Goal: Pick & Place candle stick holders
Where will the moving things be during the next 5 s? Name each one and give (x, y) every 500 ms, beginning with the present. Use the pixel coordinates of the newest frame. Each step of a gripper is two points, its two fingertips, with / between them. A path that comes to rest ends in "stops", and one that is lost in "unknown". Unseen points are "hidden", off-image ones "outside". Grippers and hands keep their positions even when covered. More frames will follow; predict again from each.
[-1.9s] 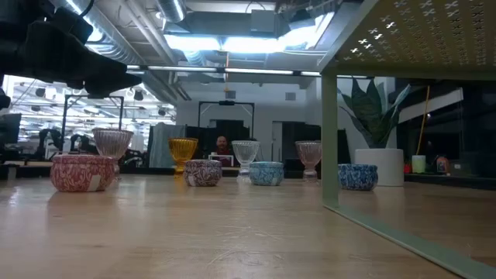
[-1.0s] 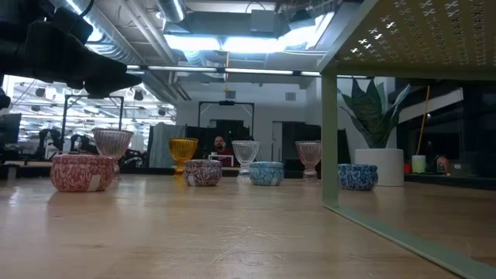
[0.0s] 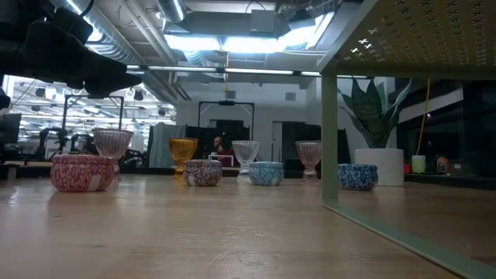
pink glass candle holder: (309, 160) (309, 160) (309, 160) (309, 160) (309, 160) (312, 160) (307, 146) (301, 101) (331, 41) (355, 3) hidden
robot's right gripper: (392, 31)/(368, 40) (317, 48)/(310, 62) (310, 100)/(306, 100) (308, 142)/(305, 134) (312, 153)/(310, 145) (313, 153)/(312, 151) (310, 141)/(310, 141) (299, 87)/(299, 87) (331, 30)/(330, 32) outside outside

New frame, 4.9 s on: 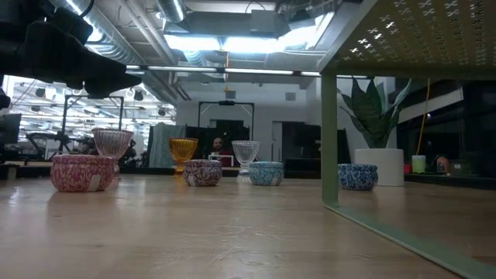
green perforated metal shelf: (411, 116) (410, 116) (400, 117) stops
robot's right gripper: outside outside outside outside outside outside outside outside outside outside (235, 62)/(240, 65)

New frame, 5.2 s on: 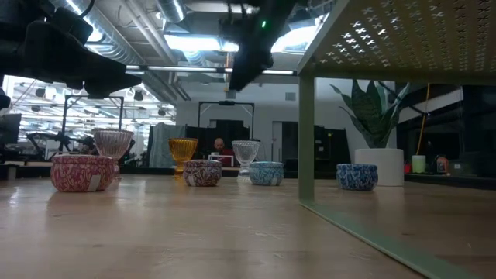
clear glass candle holder: (246, 160) (246, 160) (246, 160) (246, 160) (248, 158) (250, 134) (268, 86) (292, 55) hidden hidden hidden
robot's right gripper: (230, 93)/(236, 93) (231, 124)/(237, 122) (235, 134)/(242, 132) (236, 148)/(241, 145) (244, 149)/(245, 148) (244, 124)/(244, 124) (259, 74)/(260, 74) (311, 27)/(312, 27) (401, 20)/(401, 21) (494, 9)/(492, 11) outside

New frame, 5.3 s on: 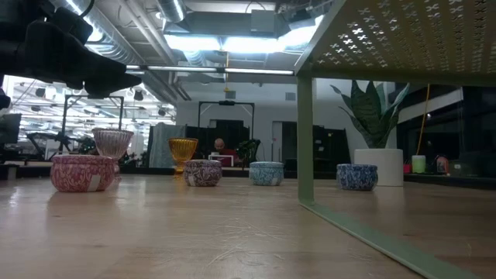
robot's right gripper: outside outside outside outside outside outside outside (242, 58)/(244, 75) (241, 114)/(249, 122) (249, 145)/(257, 149) (254, 157)/(262, 159)

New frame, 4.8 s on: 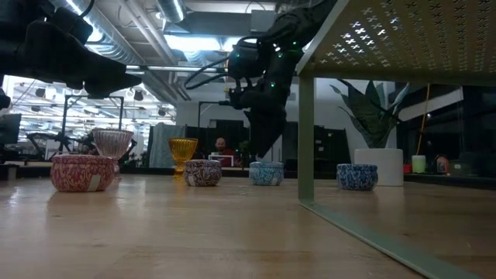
light blue patterned candle tin: (267, 174) (266, 174) (265, 174) (265, 174) (264, 166) (264, 121) (280, 53) (305, 10) hidden hidden hidden
robot's right gripper: (251, 156)/(260, 158) (259, 163)/(263, 164) (257, 164)/(262, 165) (261, 177)/(264, 171) (260, 175)/(262, 171) (256, 116)/(259, 119) (283, 51)/(268, 62) outside outside outside outside

